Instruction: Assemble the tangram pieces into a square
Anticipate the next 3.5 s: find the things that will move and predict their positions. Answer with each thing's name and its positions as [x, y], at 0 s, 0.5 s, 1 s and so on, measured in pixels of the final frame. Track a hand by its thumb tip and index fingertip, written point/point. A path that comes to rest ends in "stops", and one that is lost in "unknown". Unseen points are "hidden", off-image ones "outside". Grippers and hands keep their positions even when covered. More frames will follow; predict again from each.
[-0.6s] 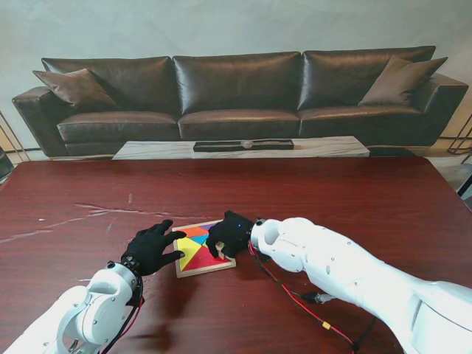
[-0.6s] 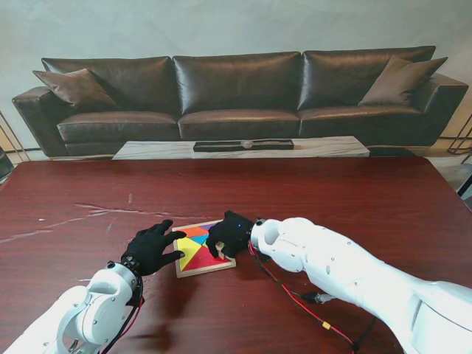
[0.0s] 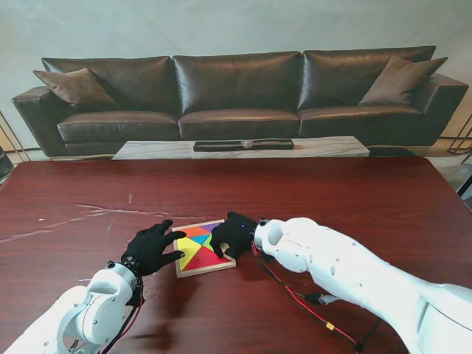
right hand: [226, 253]/[221, 256] [228, 248]/[218, 249] [229, 244]/[217, 244] [229, 243]/[218, 244] [229, 235]/[219, 233] [242, 232]/[236, 223] [262, 240]/[259, 223] [275, 253]/[275, 232]

